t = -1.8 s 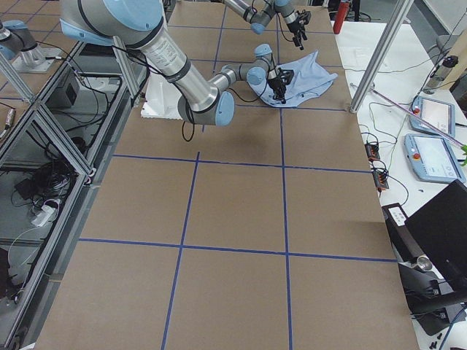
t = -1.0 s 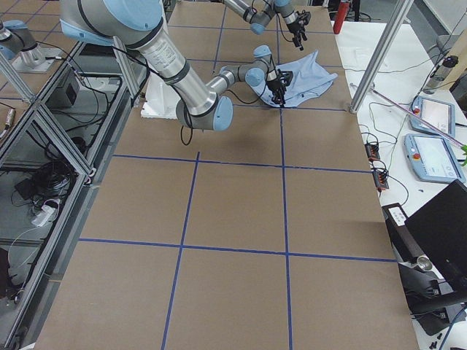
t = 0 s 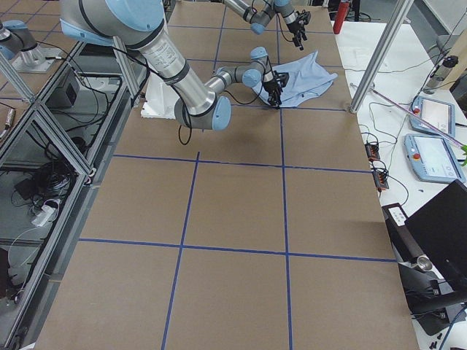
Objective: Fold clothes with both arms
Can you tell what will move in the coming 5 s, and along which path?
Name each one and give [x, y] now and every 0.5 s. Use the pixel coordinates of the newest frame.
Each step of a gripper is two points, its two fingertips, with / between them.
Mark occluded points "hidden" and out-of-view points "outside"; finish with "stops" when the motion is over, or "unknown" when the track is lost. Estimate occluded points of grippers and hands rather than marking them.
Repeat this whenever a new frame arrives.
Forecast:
light blue shirt: [295, 82] [295, 82] [291, 85] [281, 93] [271, 101] [265, 105] stops
robot's right gripper: [280, 105]/[278, 109] [279, 105]/[278, 108] [280, 106]/[280, 106] [275, 110]/[275, 110] [241, 118]/[241, 118] [225, 116]/[224, 117] [225, 106]/[223, 115] [217, 103]/[217, 115] [217, 109]/[217, 111] [219, 110]/[219, 110] [219, 115]/[219, 115]

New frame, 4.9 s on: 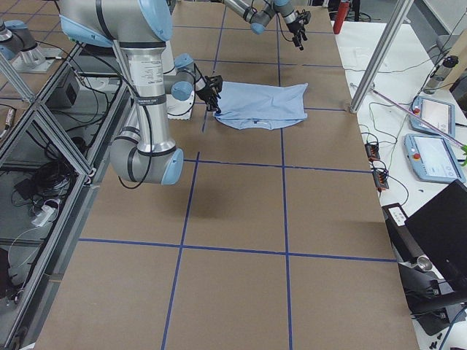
robot's left gripper: [305, 42]/[302, 51] [305, 42]/[302, 51] [304, 44]/[301, 52] [298, 59]/[297, 65] [274, 72]/[273, 75] [243, 75]/[243, 77] [233, 80]/[234, 82] [228, 83]/[228, 85] [223, 85]/[223, 88] [221, 86]/[222, 88] [218, 86]/[218, 86]
robot's right gripper: [219, 113]/[219, 113] [213, 121]/[213, 121] [222, 108]/[220, 116] [252, 90]/[247, 105] [266, 91]/[261, 106] stops

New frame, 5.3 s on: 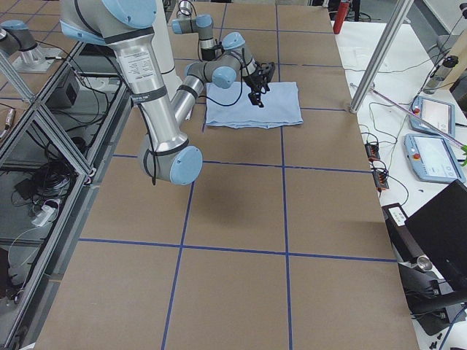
robot's right gripper: [268, 92]/[262, 107] [268, 92]/[262, 107] [267, 92]/[261, 107] [267, 92]/[261, 107] [267, 92]/[261, 107] [267, 93]/[261, 107] [267, 93]/[261, 108] [263, 93]/[256, 108] [247, 97]/[240, 106] [224, 103]/[218, 108] [214, 111]/[207, 117]

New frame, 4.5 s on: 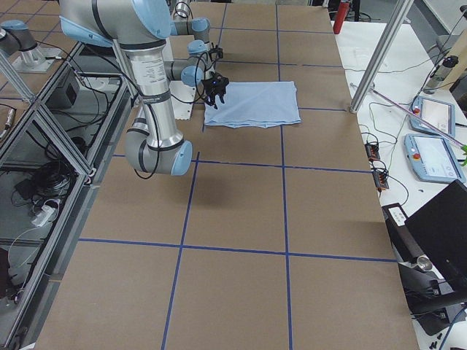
light blue shirt: [252, 104] [252, 104] [252, 104] [252, 104] [252, 104] [252, 104] [250, 102] [246, 99] [239, 96] [245, 98] [252, 100]
robot's left gripper: [209, 86]/[209, 86] [209, 86]/[210, 86] [210, 86]/[210, 86] [210, 86]/[210, 86] [210, 86]/[210, 86] [210, 86]/[210, 86] [210, 85]/[210, 85] [208, 73]/[208, 73] [205, 56]/[205, 56] [227, 59]/[227, 59] [250, 67]/[250, 67]
robot's right gripper: [223, 104]/[217, 109] [214, 112]/[207, 118] [213, 114]/[205, 120] [211, 115]/[203, 121] [210, 116]/[203, 122] [208, 119]/[207, 120] [211, 115]/[210, 115] [212, 103]/[211, 103] [206, 92]/[206, 92] [229, 91]/[228, 92] [259, 100]/[259, 101]

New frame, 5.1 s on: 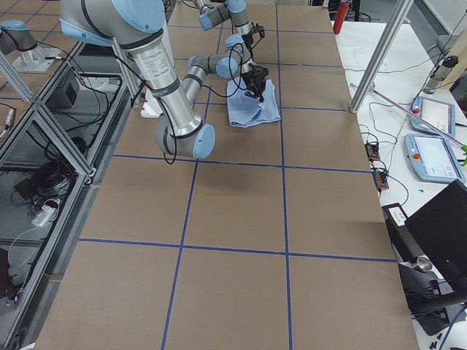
light blue shirt: [252, 101] [254, 101] [256, 101] [257, 101] [257, 101] [257, 101] [257, 101] [258, 101] [259, 101] [264, 99] [269, 96]
robot's left gripper: [253, 68]/[253, 69] [266, 78]/[266, 78] [267, 80]/[268, 81] [271, 68]/[270, 74] [272, 64]/[270, 72] [272, 64]/[270, 71] [271, 64]/[270, 72] [267, 69]/[266, 77] [260, 79]/[258, 87] [272, 79]/[271, 88] [290, 71]/[290, 81]
robot's right gripper: [262, 101]/[262, 102] [271, 107]/[271, 108] [273, 109]/[272, 111] [272, 96]/[266, 106] [261, 100]/[257, 111] [266, 108]/[264, 117] [289, 113]/[288, 123] [310, 104]/[308, 116] stops

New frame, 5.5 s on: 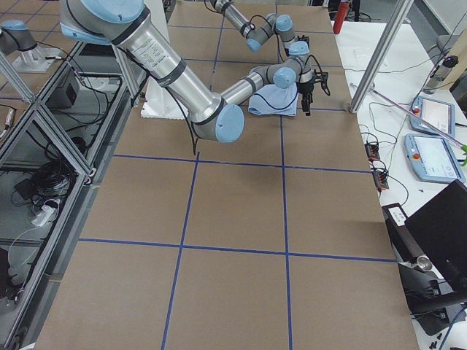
robot's left gripper: [297, 66]/[297, 75] [297, 67]/[297, 77] [297, 68]/[296, 78] [300, 64]/[300, 73] [304, 39]/[301, 47] [303, 1]/[297, 10] outside outside outside outside outside
robot's right gripper: [310, 103]/[308, 115] [310, 105]/[308, 117] [310, 105]/[307, 117] [309, 105]/[308, 117] [312, 122]/[313, 136] [304, 158]/[310, 177] [264, 208]/[266, 231] [237, 218]/[235, 243] [236, 213]/[234, 238] stops

